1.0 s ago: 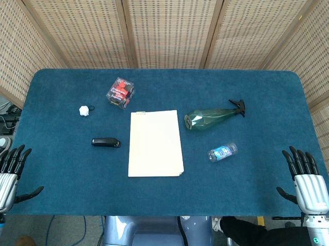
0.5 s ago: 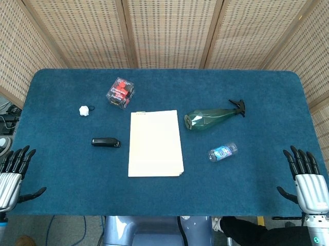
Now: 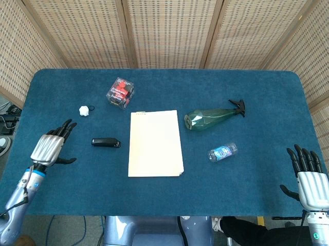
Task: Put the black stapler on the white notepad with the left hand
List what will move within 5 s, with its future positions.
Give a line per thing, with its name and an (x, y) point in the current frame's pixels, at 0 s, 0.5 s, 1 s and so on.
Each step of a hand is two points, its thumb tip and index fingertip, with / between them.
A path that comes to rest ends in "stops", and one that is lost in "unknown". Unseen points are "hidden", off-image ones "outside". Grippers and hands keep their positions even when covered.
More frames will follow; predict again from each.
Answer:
black stapler: (106, 142) (106, 142) (106, 142) (106, 142) (106, 142) (106, 142) (106, 141) (122, 137) (141, 140) (153, 146) (155, 148)
left robot hand: (76, 159)/(77, 124) (98, 150)/(102, 128) (105, 149)/(111, 132) (108, 150)/(113, 135) (108, 150)/(113, 136) (109, 150)/(114, 138) (109, 150)/(114, 138) (124, 145)/(129, 132) (143, 148)/(150, 134) (153, 155)/(165, 137) (143, 155)/(158, 126)
right robot hand: (281, 186)/(287, 149) (284, 185)/(291, 148) (283, 184)/(290, 148) (282, 184)/(288, 148) (282, 184)/(289, 148) (282, 184)/(288, 148) (282, 184)/(288, 148) (284, 184)/(291, 148) (288, 184)/(297, 148) stops

